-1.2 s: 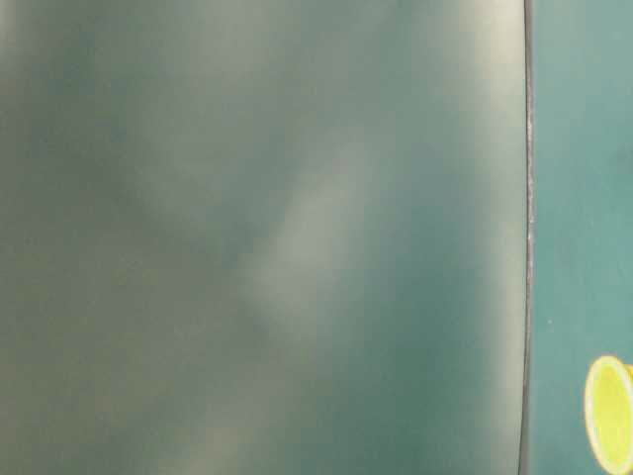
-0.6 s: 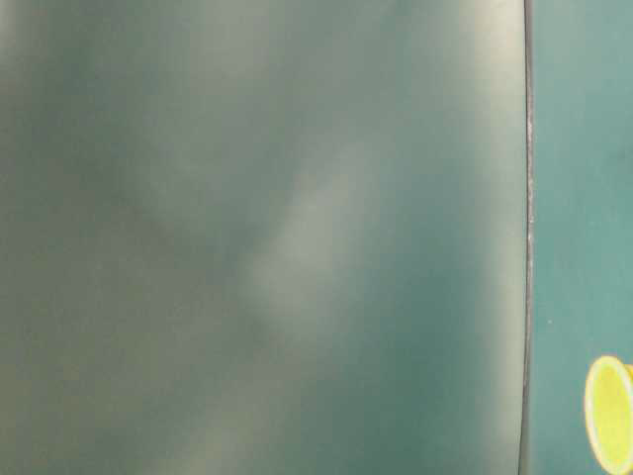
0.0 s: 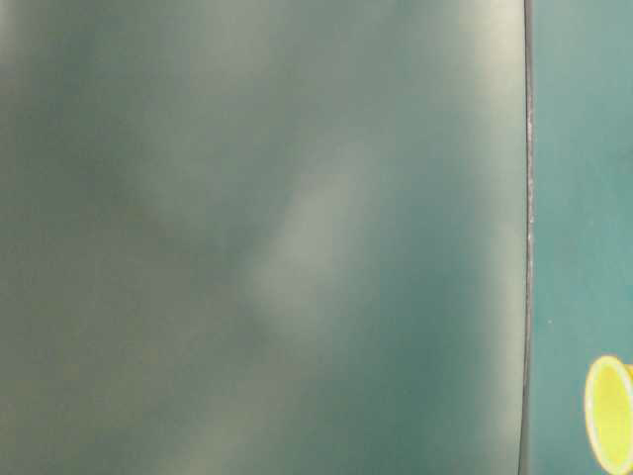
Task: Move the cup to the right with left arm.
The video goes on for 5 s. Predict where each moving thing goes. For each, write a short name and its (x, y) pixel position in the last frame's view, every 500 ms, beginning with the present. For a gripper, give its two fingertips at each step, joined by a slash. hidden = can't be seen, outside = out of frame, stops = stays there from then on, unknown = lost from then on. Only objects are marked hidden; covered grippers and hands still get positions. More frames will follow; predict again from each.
yellow plastic cup: (621, 416) (621, 416) (621, 416) (621, 416) (621, 416) (621, 416) (621, 415) (617, 404) (591, 347) (554, 235) (540, 122)
robot's left gripper: outside outside outside (509, 459)/outside (588, 473)/outside (594, 419)/outside (595, 381)/outside (593, 374)/outside (525, 310)/(567, 323) (505, 216)/(544, 212) (472, 104)/(504, 77)

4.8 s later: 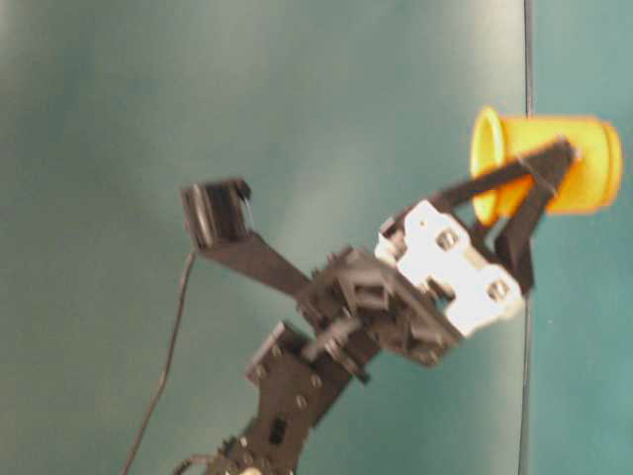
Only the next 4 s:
yellow plastic cup: (545, 164) (532, 65) hidden hidden hidden hidden hidden hidden hidden
robot's left gripper: (483, 146)/(517, 128) (479, 56)/(512, 19) outside outside outside outside outside outside outside

